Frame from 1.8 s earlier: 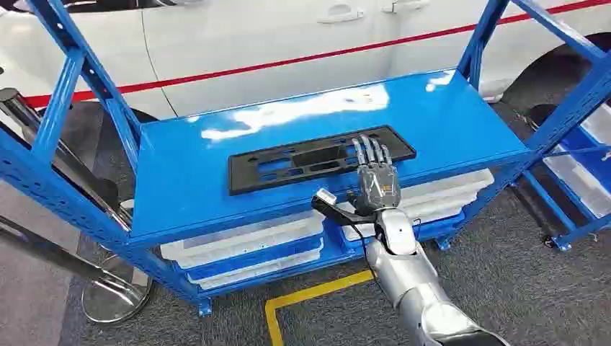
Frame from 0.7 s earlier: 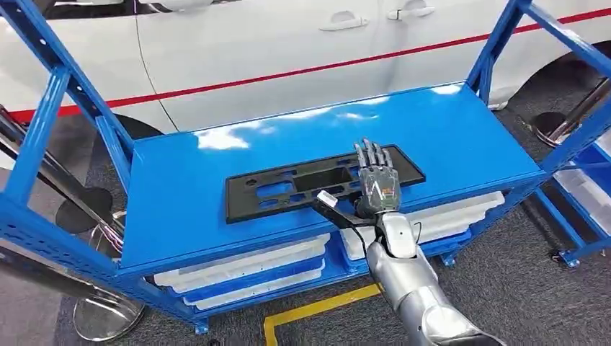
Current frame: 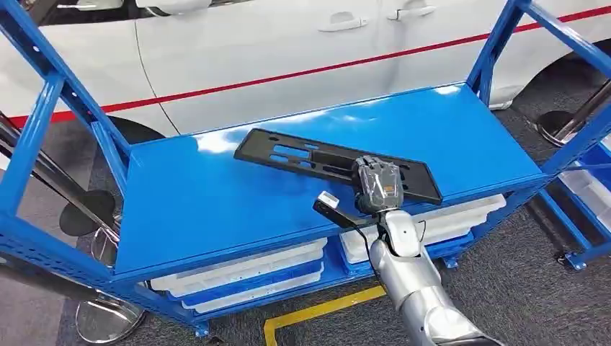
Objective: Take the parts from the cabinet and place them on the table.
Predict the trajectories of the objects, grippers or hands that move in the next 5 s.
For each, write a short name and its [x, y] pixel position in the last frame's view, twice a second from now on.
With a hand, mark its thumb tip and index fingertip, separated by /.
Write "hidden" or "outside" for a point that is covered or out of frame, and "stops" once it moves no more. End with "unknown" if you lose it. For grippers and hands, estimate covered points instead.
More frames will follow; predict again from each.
black plastic license plate holder: [338, 166] [340, 132] [335, 110] [322, 112] [311, 122] [299, 126] [292, 129] [285, 133] [279, 128] [274, 124] [275, 123]
right robot hand: [362, 185]/[357, 161] [377, 176]/[377, 146] [391, 172]/[394, 139] [397, 176]/[399, 145] [391, 181]/[392, 150] [388, 184]/[388, 151] [391, 185]/[390, 151] [395, 185]/[392, 150] [396, 182]/[395, 146] stops

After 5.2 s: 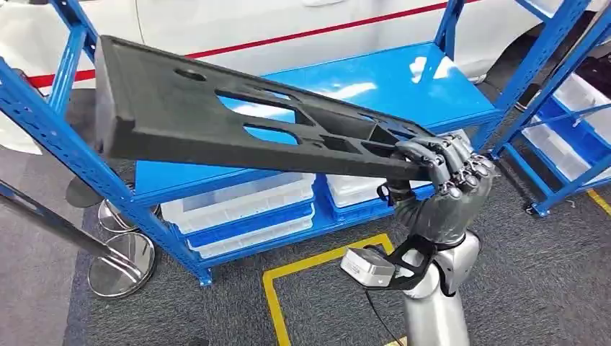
black plastic license plate holder: [277, 120] [288, 141] [297, 145] [297, 152] [299, 152] [309, 158] [322, 162] [330, 158] [336, 152] [340, 149] [344, 148]
right robot hand: [394, 176]/[396, 144] [392, 191]/[393, 160] [404, 197]/[410, 166] [407, 201]/[415, 169] [409, 202]/[418, 168] [415, 209]/[423, 176] [424, 216]/[433, 184] [434, 216]/[444, 184] [442, 213]/[454, 181] [446, 211]/[460, 178] [448, 210]/[462, 178]

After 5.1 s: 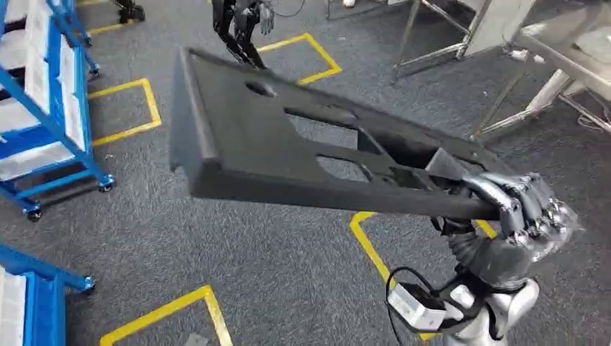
black plastic license plate holder: [345, 147] [351, 148] [357, 153] [359, 156] [357, 156] [352, 150] [352, 146] [350, 143] stops
right robot hand: [449, 210]/[463, 178] [452, 215]/[467, 184] [459, 221]/[474, 189] [461, 224]/[476, 193] [462, 223]/[476, 191] [456, 216]/[469, 185] [454, 214]/[467, 184] stops
human hand on the left: outside outside outside outside [507, 67]/[501, 71] [460, 55]/[454, 59] [437, 49]/[431, 53] [428, 49]/[422, 52] [427, 48]/[421, 52] [426, 48]/[420, 52] outside

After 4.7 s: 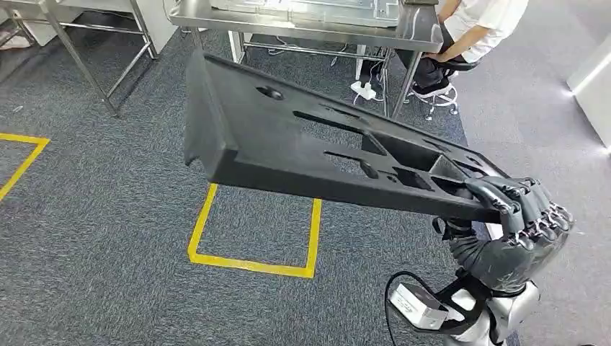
black plastic license plate holder: [348, 143] [347, 141] [346, 140] [346, 140] [346, 141] [346, 138] [346, 137] [347, 136] [348, 135] [350, 133] [352, 131]
right robot hand: [451, 212]/[464, 182] [453, 210]/[467, 181] [453, 209]/[467, 179] [453, 210]/[468, 178] [454, 210]/[469, 178] [456, 210]/[471, 177] [457, 209]/[472, 177] stops

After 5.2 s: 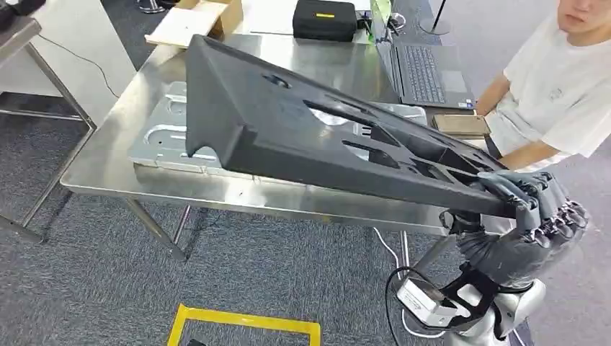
black plastic license plate holder: [353, 131] [356, 127] [467, 96] [507, 98] [501, 121] [489, 140] [449, 141] [404, 141] [373, 149] [359, 164] [376, 161]
right robot hand: [462, 205]/[477, 175] [464, 203]/[482, 173] [498, 191]/[520, 163] [508, 178]/[525, 149] [503, 163]/[509, 131] [491, 151]/[487, 117] [455, 151]/[448, 118] [416, 147]/[404, 114] [390, 148]/[381, 101] [374, 159]/[368, 80] [393, 148]/[390, 82]

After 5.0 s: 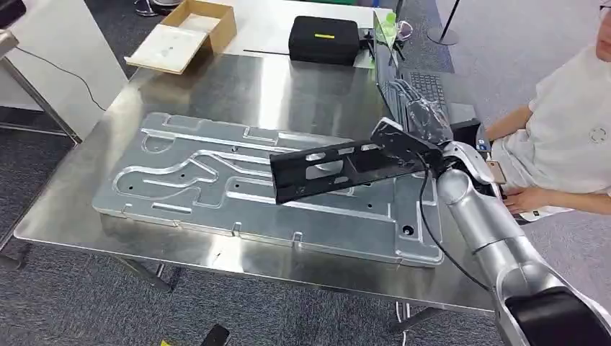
black plastic license plate holder: [376, 161] [364, 163] [366, 165] [368, 166] [398, 180] [447, 202] [496, 225] [524, 248] [557, 284] hidden hidden
right robot hand: [393, 148]/[390, 82] [404, 148]/[392, 98] [377, 156]/[378, 94] [351, 164]/[365, 91] [340, 167]/[358, 88] [340, 166]/[357, 84] [341, 165]/[356, 80] [329, 173]/[341, 81] [318, 182]/[326, 88] [312, 189]/[318, 95] [308, 195]/[312, 101]

